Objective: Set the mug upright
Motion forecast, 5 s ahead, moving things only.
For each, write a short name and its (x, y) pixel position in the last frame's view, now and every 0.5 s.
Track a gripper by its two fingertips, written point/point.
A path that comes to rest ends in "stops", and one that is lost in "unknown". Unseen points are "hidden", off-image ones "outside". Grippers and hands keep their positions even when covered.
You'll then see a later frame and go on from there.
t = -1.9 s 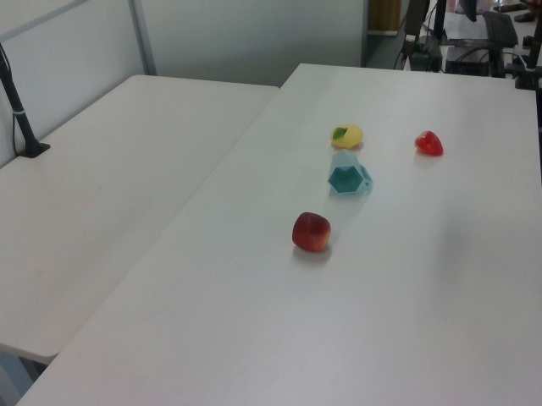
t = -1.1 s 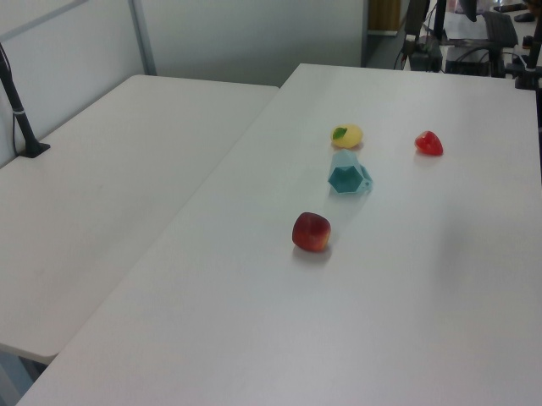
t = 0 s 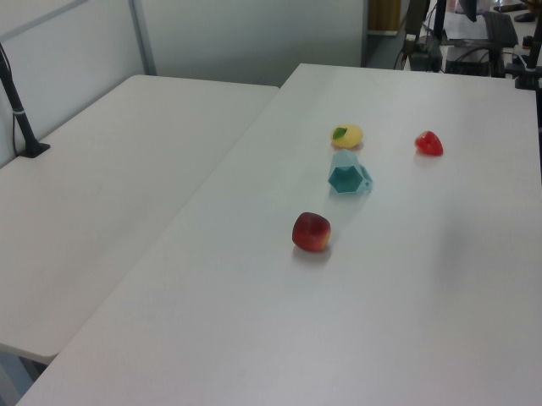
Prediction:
gripper: (412, 40)/(406, 53) (412, 40)/(406, 52) (412, 40)/(406, 53) (406, 51)/(403, 70) (384, 82)/(379, 108) (371, 116)/(362, 147) (362, 142)/(352, 174) (357, 155)/(346, 187) (358, 149)/(348, 181) (356, 155)/(351, 170) (349, 155)/(347, 163)

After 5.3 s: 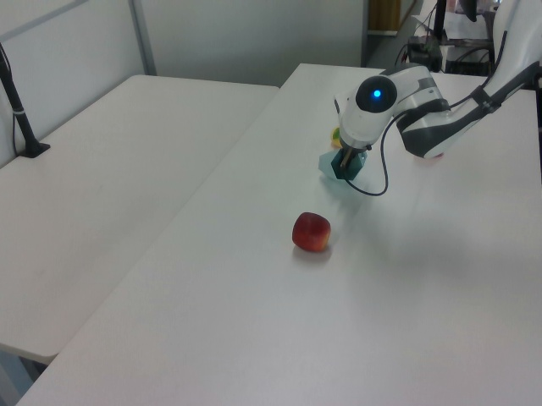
teal hexagonal mug: (340, 164) (336, 159) (339, 150) (360, 150) (376, 159) (380, 169) stops
gripper: (348, 153)/(345, 158) (341, 154)/(338, 157) (344, 143)/(341, 145) (370, 146)/(367, 147) (387, 158)/(383, 158) (390, 166)/(386, 167) (391, 169)/(386, 170) (398, 162)/(374, 166) (398, 135)/(370, 141) (409, 81)/(383, 84) (426, 64)/(407, 72)

